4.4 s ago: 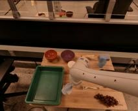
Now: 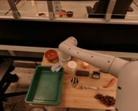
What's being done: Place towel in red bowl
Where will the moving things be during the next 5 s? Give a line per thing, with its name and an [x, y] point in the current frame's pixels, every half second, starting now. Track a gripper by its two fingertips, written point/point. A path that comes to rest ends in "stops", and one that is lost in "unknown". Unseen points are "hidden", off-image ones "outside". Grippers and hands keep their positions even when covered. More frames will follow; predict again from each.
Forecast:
light blue towel: [57, 67] [57, 65] [57, 63] [54, 63] [49, 62] [50, 58] [49, 56] [48, 55] [47, 54] [47, 54] [46, 54]
robot's right gripper: [61, 64]/[60, 64] [61, 62]/[61, 62] [61, 61]/[61, 60] [58, 61]/[58, 60] [52, 59]/[52, 58] [53, 55]/[53, 54] [52, 53]/[52, 52] [51, 52]/[50, 51] [51, 51]/[50, 50] [51, 50]/[50, 50] [50, 50]/[49, 49]

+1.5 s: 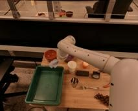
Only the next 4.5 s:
light blue towel: [54, 63] [49, 62] [50, 58] [49, 56] [48, 55] [47, 54] [47, 54] [46, 54] stops
robot's right gripper: [58, 61]/[58, 60] [52, 59]/[52, 58] [53, 55]/[53, 54] [52, 53]/[52, 52] [51, 52]/[50, 51] [51, 51]/[50, 50] [51, 50]/[50, 50] [50, 50]/[49, 49] [51, 54]/[47, 47] [52, 56]/[46, 45]

